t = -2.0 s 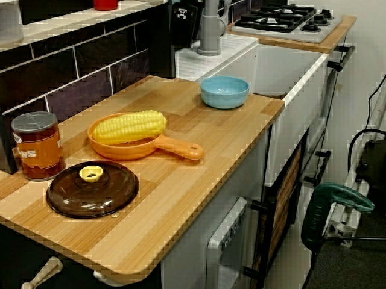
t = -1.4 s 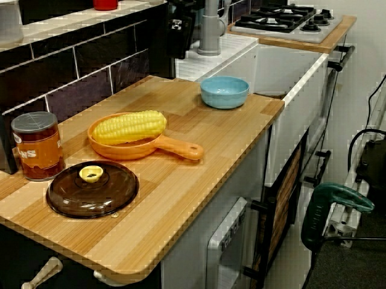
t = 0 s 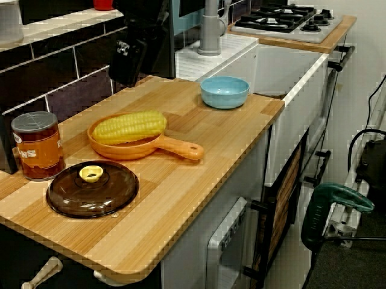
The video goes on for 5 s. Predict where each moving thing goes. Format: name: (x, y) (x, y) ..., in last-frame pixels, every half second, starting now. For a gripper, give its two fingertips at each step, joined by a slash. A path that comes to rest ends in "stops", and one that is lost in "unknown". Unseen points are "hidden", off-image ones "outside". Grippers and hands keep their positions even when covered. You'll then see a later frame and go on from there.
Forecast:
yellow toy corn cob: (130, 127) (130, 127) (130, 127) (130, 127) (130, 127) (130, 127) (130, 128) (131, 128) (138, 126) (151, 81) (165, 53)
black robot gripper: (122, 84)/(144, 70) (126, 97)/(145, 81) (129, 110)/(147, 92) (132, 117)/(149, 98) (134, 120)/(151, 101) (134, 127)/(149, 109) (133, 134)/(147, 116) (134, 139)/(146, 122) (141, 137)/(151, 123) (154, 93)/(164, 81) (167, 65)/(177, 54)

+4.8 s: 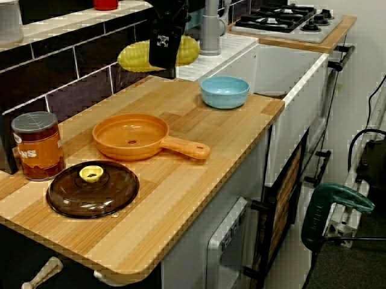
yellow toy corn cob: (159, 54) (174, 51) (190, 49) (206, 46) (220, 52) (233, 60) (240, 67) (238, 72) (234, 76) (230, 79) (228, 81)
black robot gripper: (162, 66)/(171, 55) (176, 62)/(186, 52) (191, 58)/(201, 48) (205, 54)/(216, 45) (219, 60)/(229, 50) (232, 68)/(241, 58) (238, 74)/(247, 64) (236, 79)/(245, 69) (231, 83)/(243, 71) (226, 86)/(242, 73) (217, 90)/(234, 75)

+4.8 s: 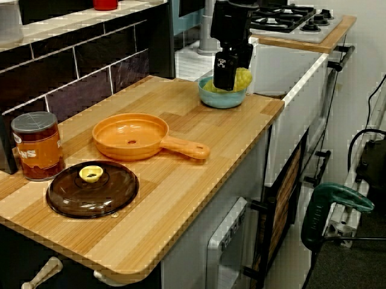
black robot gripper: (223, 89)/(241, 73) (207, 92)/(224, 76) (191, 95)/(208, 79) (175, 99)/(192, 82) (172, 106)/(193, 91) (174, 116)/(197, 101) (175, 130)/(197, 112) (177, 144)/(197, 123) (178, 158)/(197, 133) (181, 162)/(199, 137) (183, 166)/(201, 141)

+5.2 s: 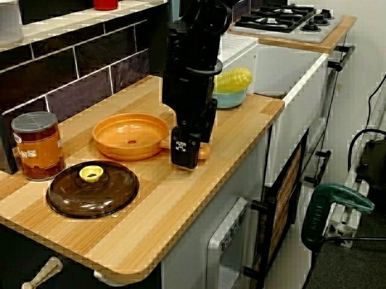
orange toy frying pan: (144, 138) (144, 139) (144, 140) (140, 129) (133, 111) (143, 88) (150, 83) (153, 85) (155, 86) (154, 88) (154, 90)
black robot gripper: (184, 167)/(201, 142) (187, 166)/(201, 146) (190, 165)/(201, 149) (188, 153)/(197, 139) (181, 133)/(191, 120) (190, 109)/(200, 99) (196, 106)/(206, 96) (199, 108)/(209, 99) (199, 110)/(211, 101) (197, 114)/(209, 104) (195, 118)/(207, 107)

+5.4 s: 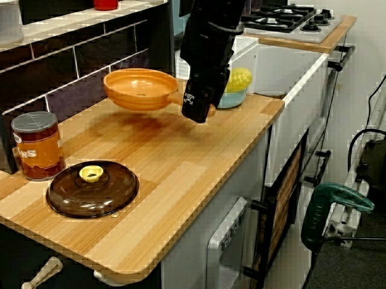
orange toy frying pan: (153, 92) (155, 83) (157, 70) (158, 58) (159, 45) (163, 28) (168, 11) (186, 6) (204, 2) (221, 0) (220, 0)
black robot gripper: (193, 120)/(206, 109) (195, 112)/(209, 101) (196, 100)/(211, 89) (197, 87)/(212, 77) (198, 76)/(213, 65) (202, 58)/(217, 48) (206, 40)/(220, 31) (218, 31)/(232, 22) (231, 21)/(244, 13) (244, 8)/(255, 2) (242, 7)/(253, 1)

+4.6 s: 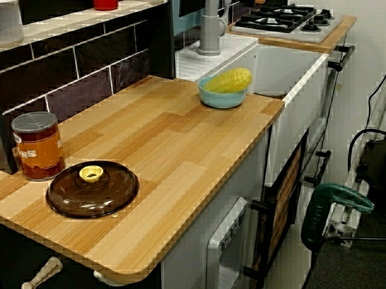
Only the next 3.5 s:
orange toy frying pan: (224, 0) (219, 0) (213, 0) (204, 1) (183, 5) (168, 5) (157, 3) (146, 2)
black robot gripper: (246, 5)/(257, 0) (241, 8)/(252, 2) (236, 10)/(248, 3) (230, 15)/(242, 7) (217, 28)/(231, 19) (207, 31)/(221, 21) (198, 28)/(212, 17) (189, 24)/(203, 12)

